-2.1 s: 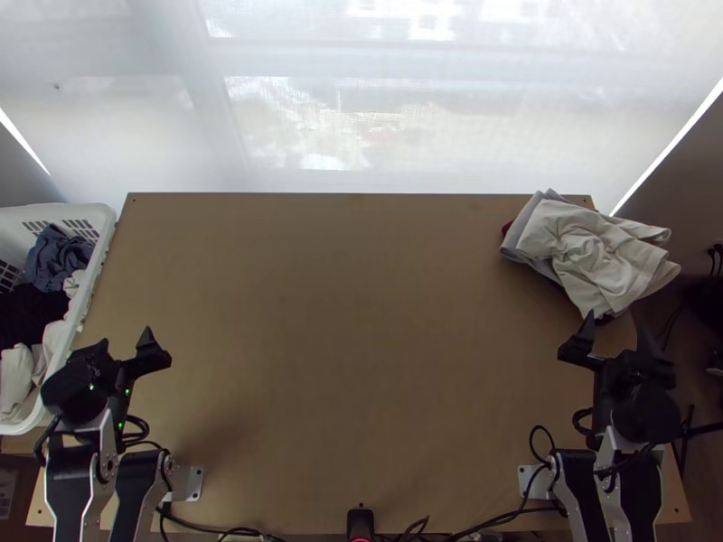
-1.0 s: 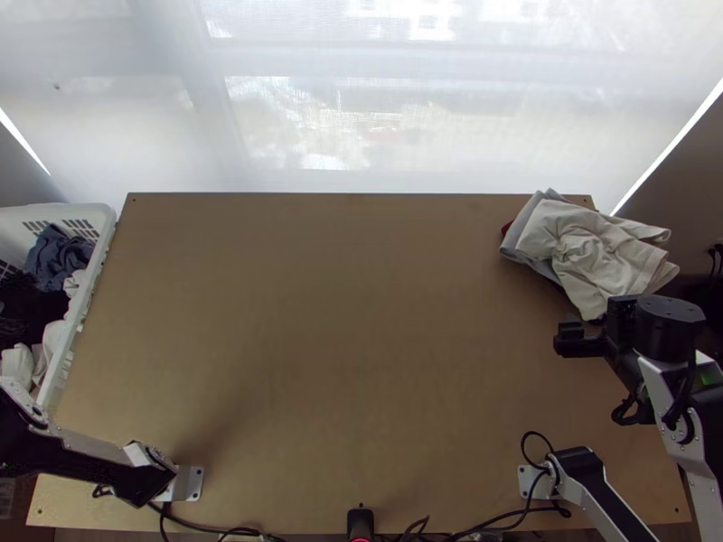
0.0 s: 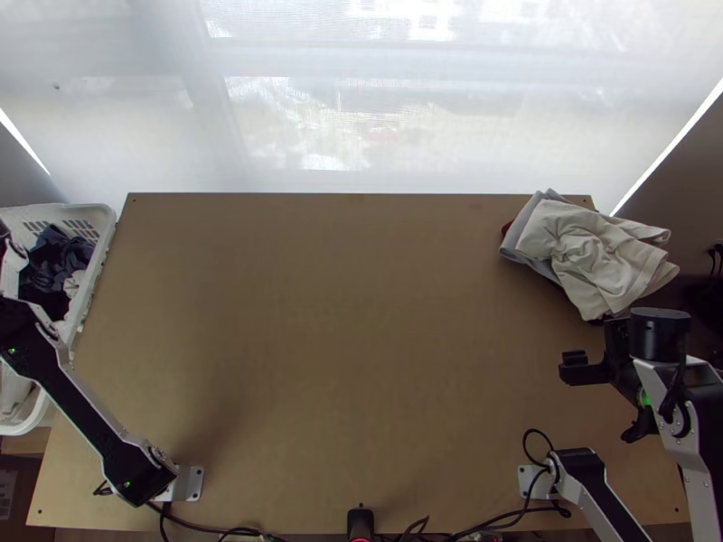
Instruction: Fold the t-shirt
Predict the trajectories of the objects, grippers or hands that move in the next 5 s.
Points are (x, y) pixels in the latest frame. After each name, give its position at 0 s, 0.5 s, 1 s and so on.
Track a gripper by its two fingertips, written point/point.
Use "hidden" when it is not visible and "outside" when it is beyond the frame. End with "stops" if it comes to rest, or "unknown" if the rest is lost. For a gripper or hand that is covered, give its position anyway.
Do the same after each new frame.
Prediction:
blue t-shirt: (56, 259) (52, 257) (48, 255) (42, 248) (34, 233) (81, 237) (244, 229) (306, 299) (315, 312) (289, 295) (270, 290)
robot's left gripper: (17, 273)/(48, 256) (33, 279)/(61, 262) (34, 265)/(34, 265) outside outside outside (123, 80)/(123, 80) (278, 251)/(278, 251) (286, 278)/(286, 278) (179, 199)/(179, 199) (137, 206)/(137, 206)
robot's right gripper: (570, 351)/(625, 345) (571, 361)/(625, 355) (570, 364)/(624, 358) (570, 365)/(624, 360) (574, 357)/(629, 352) (573, 358)/(629, 354) (578, 361)/(634, 359) (578, 359)/(635, 356) (534, 336)/(581, 310) (432, 324)/(457, 283) (352, 351)/(364, 313)

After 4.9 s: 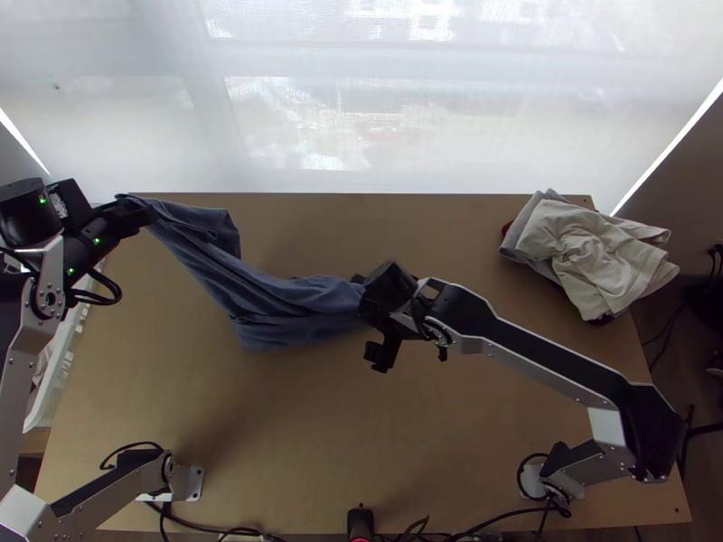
blue t-shirt: (270, 289) (272, 296) (272, 299) (273, 297) (272, 280) (268, 245) (258, 216) (284, 231) (319, 257) (355, 282) (332, 291)
robot's left gripper: (139, 202)/(139, 202) (136, 215)/(136, 215) (138, 222)/(138, 222) (137, 223)/(137, 223) (128, 214)/(128, 214) (78, 188)/(78, 188) outside outside (130, 276)/(130, 276) (162, 322)/(162, 322) (179, 301)/(179, 301)
robot's right gripper: (363, 346)/(377, 305) (340, 358)/(351, 327) (345, 338)/(357, 311) (359, 305)/(359, 304) (400, 258)/(400, 258) (458, 201)/(459, 200) (546, 128)/(546, 128) (633, 113)/(633, 113) (566, 124)/(566, 124) (463, 94)/(463, 94) (405, 127)/(413, 121)

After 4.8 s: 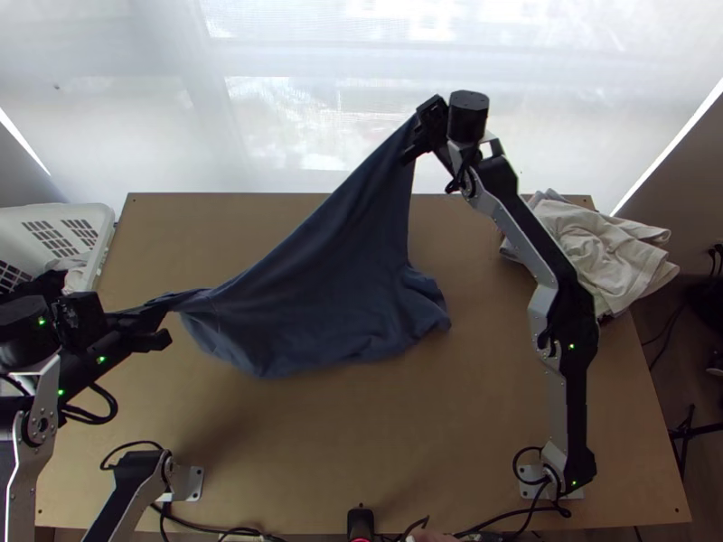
blue t-shirt: (333, 288) (330, 297) (329, 300) (330, 299) (330, 299) (330, 297) (332, 282) (323, 266) (283, 263) (206, 291) (193, 315)
robot's left gripper: (170, 305)/(170, 305) (194, 296)/(194, 296) (190, 288)/(190, 288) (184, 286)/(184, 286) (185, 285)/(185, 285) (186, 284)/(186, 284) (179, 284)/(179, 284) (121, 257)/(121, 257) (25, 235)/(25, 235) outside outside
robot's right gripper: (416, 110)/(416, 110) (383, 158)/(418, 137) (362, 286)/(386, 249) (368, 363)/(381, 323) (371, 369)/(380, 336) (382, 338)/(383, 336) (424, 283)/(425, 282) (473, 224)/(474, 224) (489, 194)/(490, 193) (425, 196)/(426, 195) (407, 231)/(407, 230)

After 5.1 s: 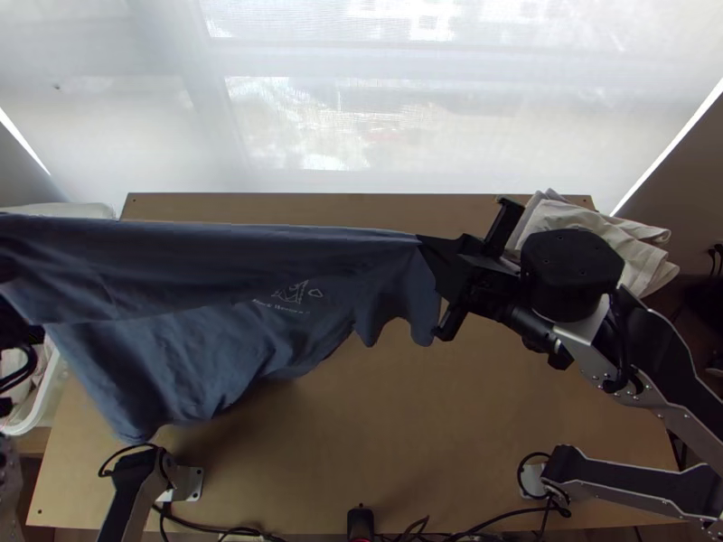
blue t-shirt: (199, 311) (277, 285) (314, 287) (313, 299) (312, 310) (311, 319) (312, 319) (312, 318) (313, 316) (320, 312) (336, 307)
robot's left gripper: outside (151, 140)/(151, 140) (285, 123)/(285, 123) (259, 147)/(304, 159) (191, 224)/(238, 238) (213, 299)/(250, 322) (212, 352)/(240, 381) (229, 351)/(252, 383) (241, 357)/(254, 377) (253, 340)/(253, 340) (274, 266)/(274, 266)
robot's right gripper: (414, 235)/(415, 234) (457, 250)/(458, 249) (485, 277)/(486, 276) (481, 317)/(481, 316) (474, 329)/(474, 328) (472, 320)/(472, 320) (470, 312)/(471, 311) (472, 310)/(473, 309) (474, 309)/(475, 308) stops

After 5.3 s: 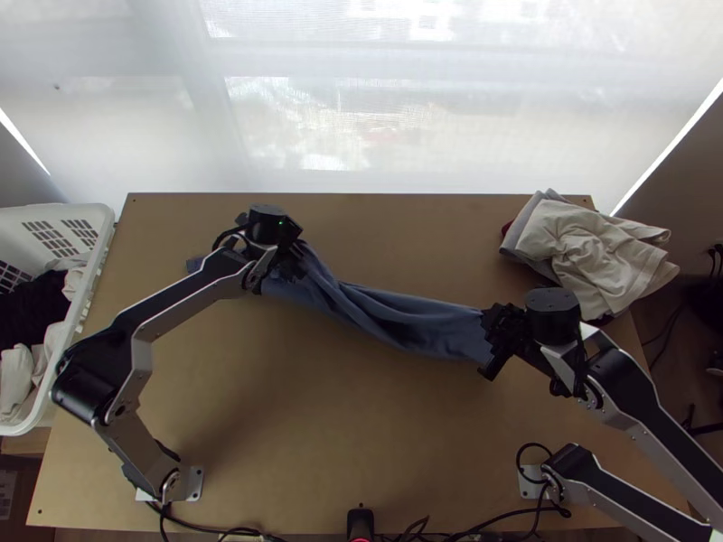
robot's left gripper: (278, 225)/(296, 242) (270, 230)/(298, 253) (233, 245)/(265, 265) (240, 259)/(271, 278) (263, 273)/(293, 290) (271, 273)/(297, 288) (275, 268)/(300, 282) (277, 271)/(300, 285) (287, 273)/(293, 277) (273, 265)/(273, 265) (220, 239)/(220, 239)
robot's right gripper: (479, 312)/(479, 312) (478, 319)/(478, 318) (477, 322)/(478, 322) (478, 323)/(479, 323) (479, 324)/(480, 323) (480, 322)/(481, 322) (480, 322)/(481, 321) (481, 321)/(481, 320) (481, 321)/(481, 321) (484, 315)/(484, 314) (506, 280)/(507, 279)

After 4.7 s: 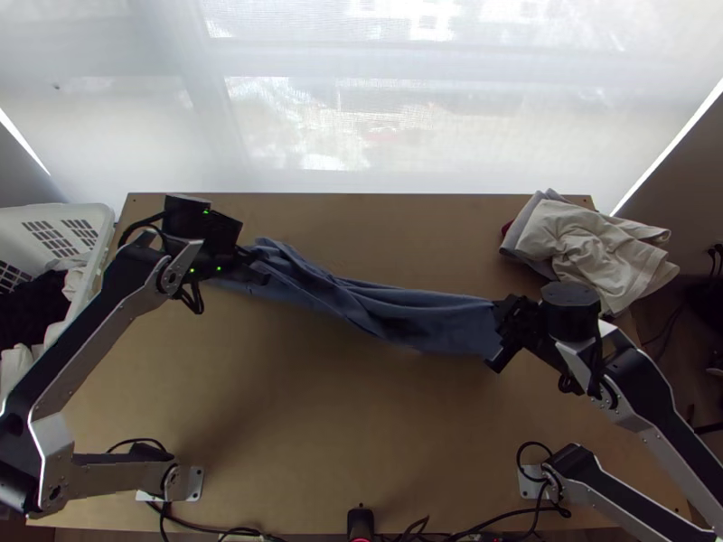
blue t-shirt: (350, 304) (354, 298) (357, 292) (343, 313) (341, 314) (341, 314) (341, 314) (341, 314) (340, 312) (352, 300) (367, 285)
robot's left gripper: (256, 256)/(256, 256) (184, 222)/(184, 222) (164, 238)/(164, 238) (206, 275)/(206, 275) (223, 280)/(223, 280) (229, 283)/(229, 283) (233, 286)/(233, 286) (234, 284)/(234, 284) (230, 280)/(230, 280) (209, 257)/(209, 257) (158, 240)/(158, 240)
robot's right gripper: (489, 303)/(489, 302) (523, 266)/(523, 266) (531, 262)/(532, 261) (487, 257)/(488, 257) (468, 269)/(500, 251) (423, 315)/(448, 288) (396, 339)/(412, 313) (400, 319)/(403, 313) (423, 294)/(423, 294) (476, 245)/(476, 245) (559, 245)/(559, 245)

